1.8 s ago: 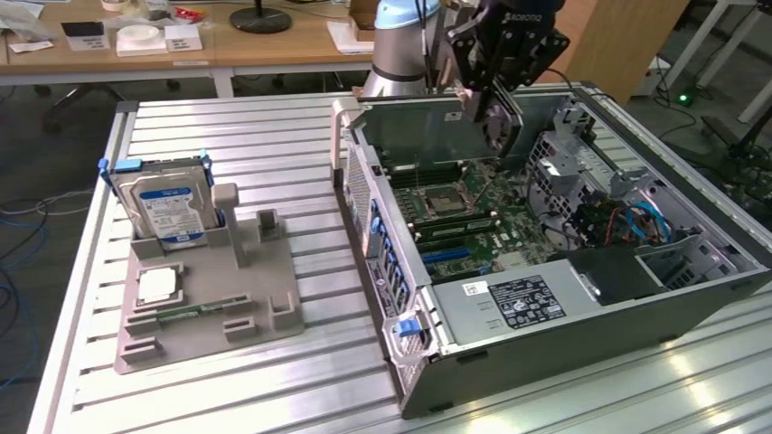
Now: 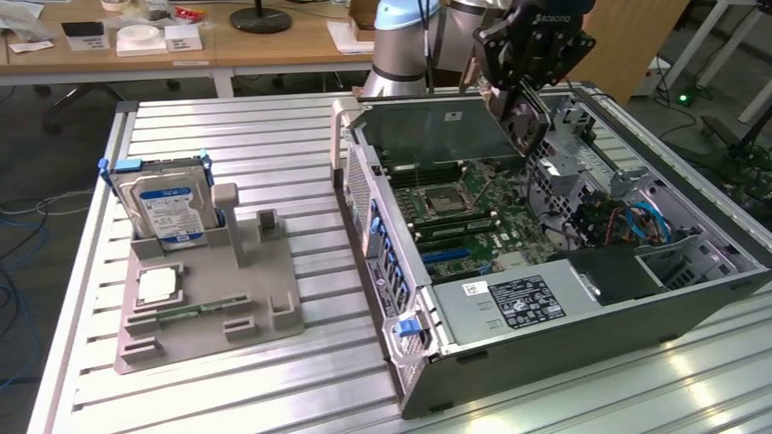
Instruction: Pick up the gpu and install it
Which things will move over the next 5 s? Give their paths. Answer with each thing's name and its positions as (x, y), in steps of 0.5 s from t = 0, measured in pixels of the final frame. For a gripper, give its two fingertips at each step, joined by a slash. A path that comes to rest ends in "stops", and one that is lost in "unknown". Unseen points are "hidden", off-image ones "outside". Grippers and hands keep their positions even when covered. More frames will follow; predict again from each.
graphics card with black fan: (511, 105) (519, 104) (526, 103) (534, 103) stops
gripper: (512, 114)/(498, 115) (518, 114)/(504, 115) (525, 114)/(512, 115) (532, 114)/(519, 114) stops

